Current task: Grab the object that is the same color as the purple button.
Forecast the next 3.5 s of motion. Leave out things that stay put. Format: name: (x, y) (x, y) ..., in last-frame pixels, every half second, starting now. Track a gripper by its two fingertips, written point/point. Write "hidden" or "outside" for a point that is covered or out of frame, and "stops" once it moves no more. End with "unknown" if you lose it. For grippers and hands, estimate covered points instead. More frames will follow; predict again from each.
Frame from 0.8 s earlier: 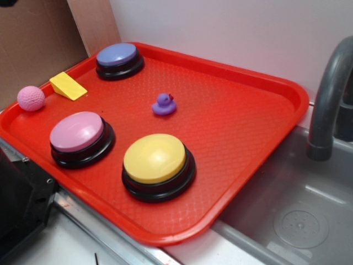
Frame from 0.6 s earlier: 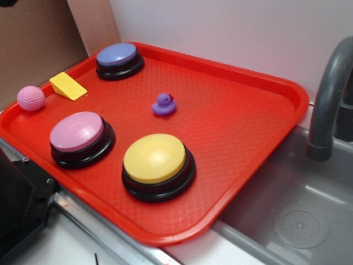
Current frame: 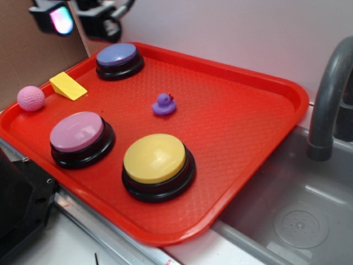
robot's right gripper: (74, 36)/(113, 40) (124, 65)/(166, 66) (130, 101)/(169, 104) (149, 108)/(185, 113) (161, 99)/(195, 105) (159, 106)/(186, 111) (138, 63)/(163, 67) outside

